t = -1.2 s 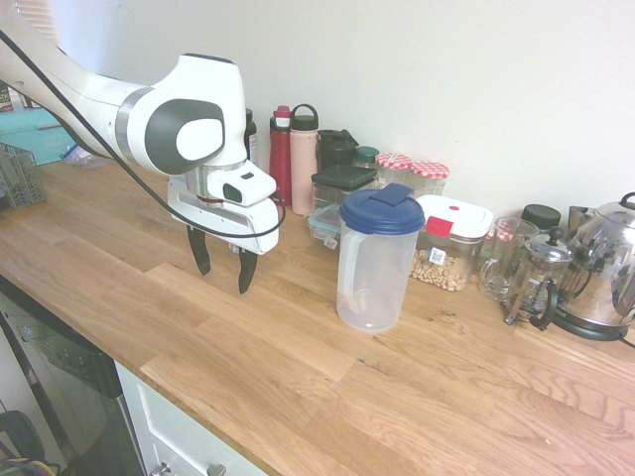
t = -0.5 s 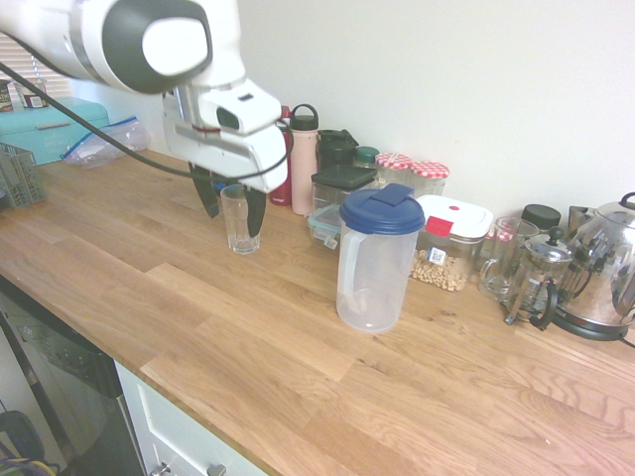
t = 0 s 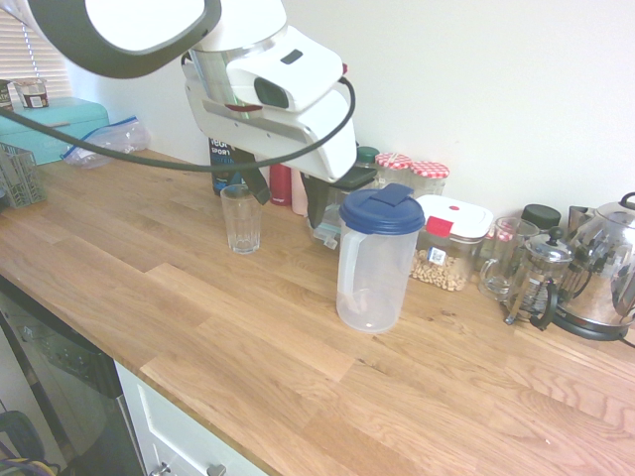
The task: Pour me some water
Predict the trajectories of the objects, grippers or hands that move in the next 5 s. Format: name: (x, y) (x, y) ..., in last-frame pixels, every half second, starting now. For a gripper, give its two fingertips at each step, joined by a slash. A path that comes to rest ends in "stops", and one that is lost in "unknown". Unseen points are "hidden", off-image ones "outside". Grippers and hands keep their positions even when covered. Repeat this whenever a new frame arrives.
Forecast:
clear pitcher with blue lid: (377, 258) (377, 258) (378, 257) (381, 256) (380, 256) (365, 237) (304, 210) (251, 195) (245, 184) (243, 186) (244, 194)
gripper: (314, 218)/(268, 197) (350, 261)/(300, 240) (376, 258)/(328, 242) (372, 256)/(344, 246) (365, 256)/(355, 253) (359, 242)/(355, 241) (290, 185)/(285, 185) (242, 155)/(237, 156) (247, 140)/(243, 141) (240, 140)/(236, 141) (238, 147)/(234, 148)

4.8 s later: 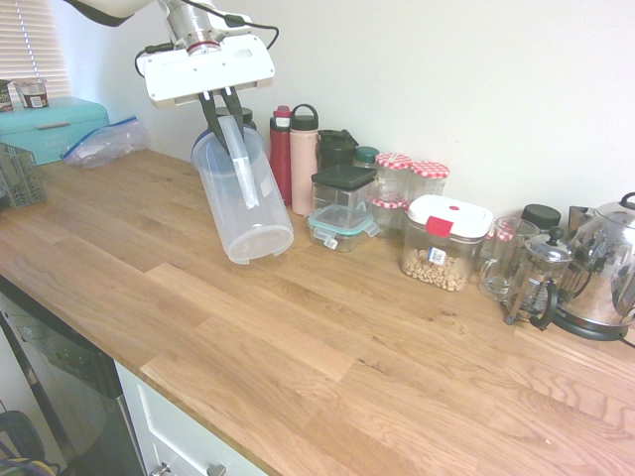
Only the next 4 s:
clear pitcher with blue lid: (241, 191) (247, 197) (256, 193) (268, 174) (281, 155) (316, 190) (364, 231) (364, 252) (370, 261)
gripper: (238, 142)/(234, 143) (244, 151)/(240, 152) (250, 155)/(246, 156) (252, 125)/(248, 126) (277, 118)/(273, 119) (304, 162)/(299, 162) (344, 227)/(341, 226) (337, 245)/(334, 244) (344, 255)/(341, 253)

